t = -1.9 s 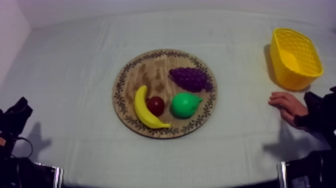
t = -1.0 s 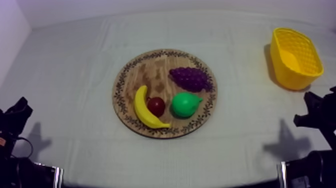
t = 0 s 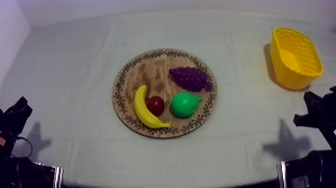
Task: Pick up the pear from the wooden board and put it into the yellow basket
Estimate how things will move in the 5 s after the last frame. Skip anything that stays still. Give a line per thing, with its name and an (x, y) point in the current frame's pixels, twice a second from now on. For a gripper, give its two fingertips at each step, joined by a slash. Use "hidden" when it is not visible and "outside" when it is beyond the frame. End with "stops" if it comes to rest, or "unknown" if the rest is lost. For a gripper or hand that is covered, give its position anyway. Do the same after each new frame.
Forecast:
robot's right gripper: (307, 93)/(307, 93) (307, 93)/(307, 93) (306, 93)/(307, 93) (307, 92)/(308, 92) (316, 58)/(317, 58) (300, 8)/(300, 8) (227, 42)/(229, 39) (203, 110)/(205, 88) (194, 112)/(202, 84) (187, 119)/(199, 86) (181, 114)/(193, 82)

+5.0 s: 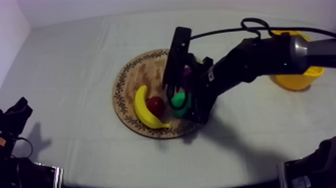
green pear: (185, 105) (184, 105) (187, 87) (189, 70) (205, 52) (274, 33) (313, 31) (303, 50) (291, 63) (288, 66) (291, 62)
robot's right gripper: (181, 114)/(193, 82) (179, 115)/(189, 84) (178, 114)/(185, 86) (178, 106)/(184, 85) (189, 56)/(203, 37) outside (300, 33)/(319, 36) (293, 46)/(314, 47) (290, 47)/(314, 48) (293, 41)/(303, 41) (300, 39)/(303, 40)

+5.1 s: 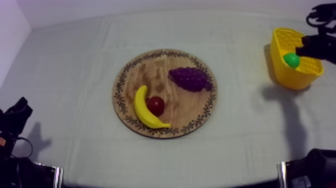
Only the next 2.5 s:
robot's right gripper: (302, 41)/(304, 41) (302, 65)/(303, 65) (308, 82)/(308, 82) (305, 93)/(306, 93) stops

